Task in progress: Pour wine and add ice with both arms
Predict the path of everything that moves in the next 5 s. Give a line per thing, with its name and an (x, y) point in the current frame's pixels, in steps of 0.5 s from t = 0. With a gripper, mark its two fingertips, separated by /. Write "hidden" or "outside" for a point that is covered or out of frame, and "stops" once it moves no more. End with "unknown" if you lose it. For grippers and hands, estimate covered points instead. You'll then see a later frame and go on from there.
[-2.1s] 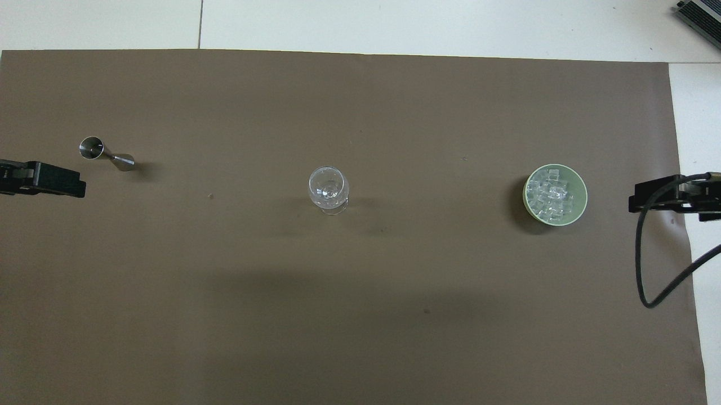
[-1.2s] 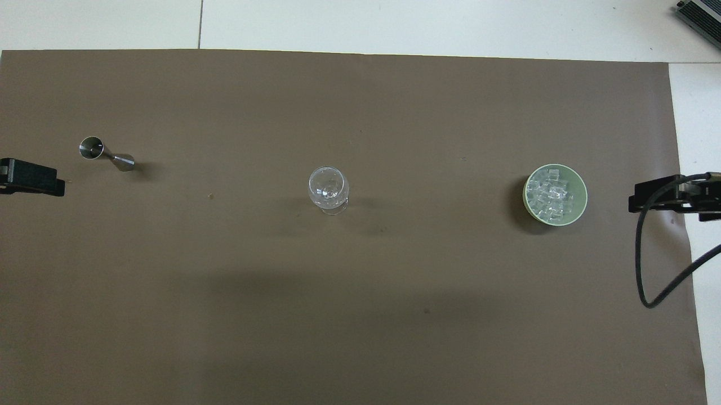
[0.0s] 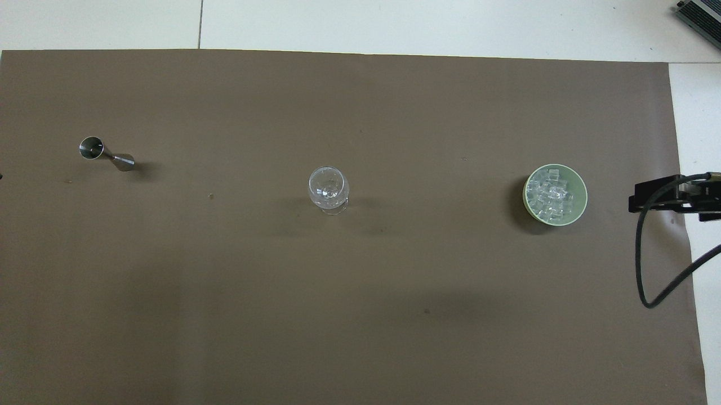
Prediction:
robot's left gripper: outside outside outside outside/(12, 208) (13, 168)/(43, 209) (33, 174)/(61, 206) (47, 173)/(74, 202) (68, 165)/(92, 189) (83, 170)/(107, 192) (84, 166)/(107, 187) (89, 161)/(113, 181)

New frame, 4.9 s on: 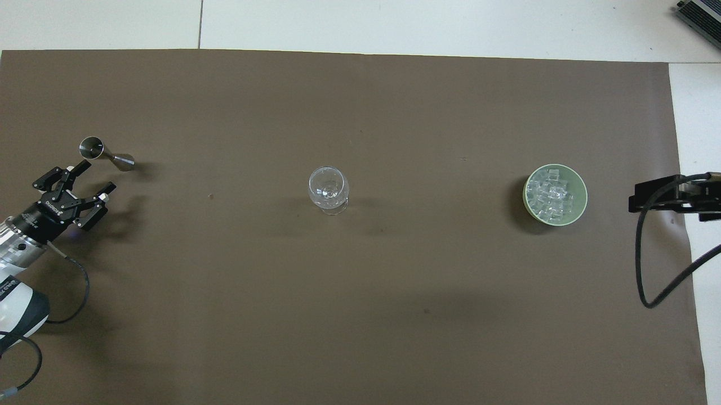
robot's left gripper: (87, 162)/(111, 182) (93, 162)/(117, 182) (94, 161)/(117, 180) (96, 158)/(120, 176) (97, 153)/(120, 170) (96, 153)/(120, 169) (100, 150)/(123, 166) (100, 150)/(122, 165) stops

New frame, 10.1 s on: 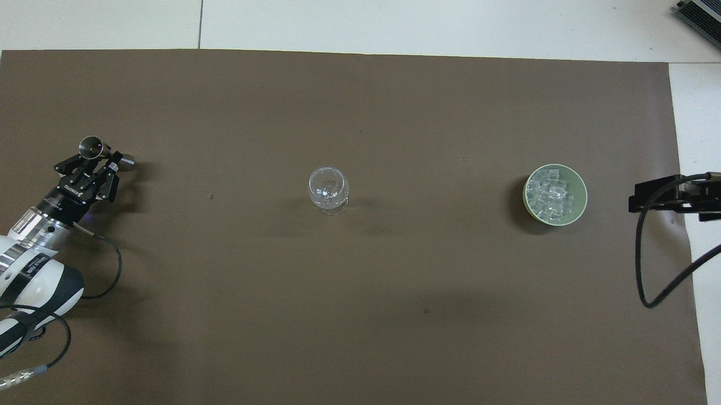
steel jigger: (107, 154) (106, 153) (106, 153) (106, 153) (106, 153) (106, 153) (106, 153) (104, 149) (113, 140) (144, 133) (183, 139)
robot's left gripper: (107, 145)/(118, 152) (108, 145)/(118, 151) (109, 146)/(118, 151) (109, 146)/(118, 151) (110, 146)/(118, 151) (110, 146)/(118, 151) (110, 146)/(117, 150) (109, 143)/(116, 148) (110, 131)/(118, 136) (144, 126)/(152, 131) (183, 132)/(192, 138)

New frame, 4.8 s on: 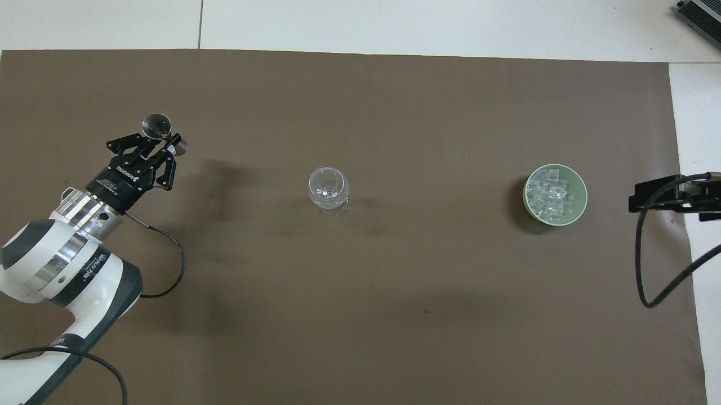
steel jigger: (166, 135) (202, 144) (227, 147) (244, 148) (264, 154) (276, 158) (285, 165) (292, 169) stops
robot's left gripper: (168, 127)/(177, 133) (204, 136)/(212, 142) (228, 141)/(236, 148) (246, 141)/(254, 148) (266, 148)/(274, 155) (277, 152)/(285, 160) (284, 158)/(291, 166) (289, 160)/(297, 168) stops

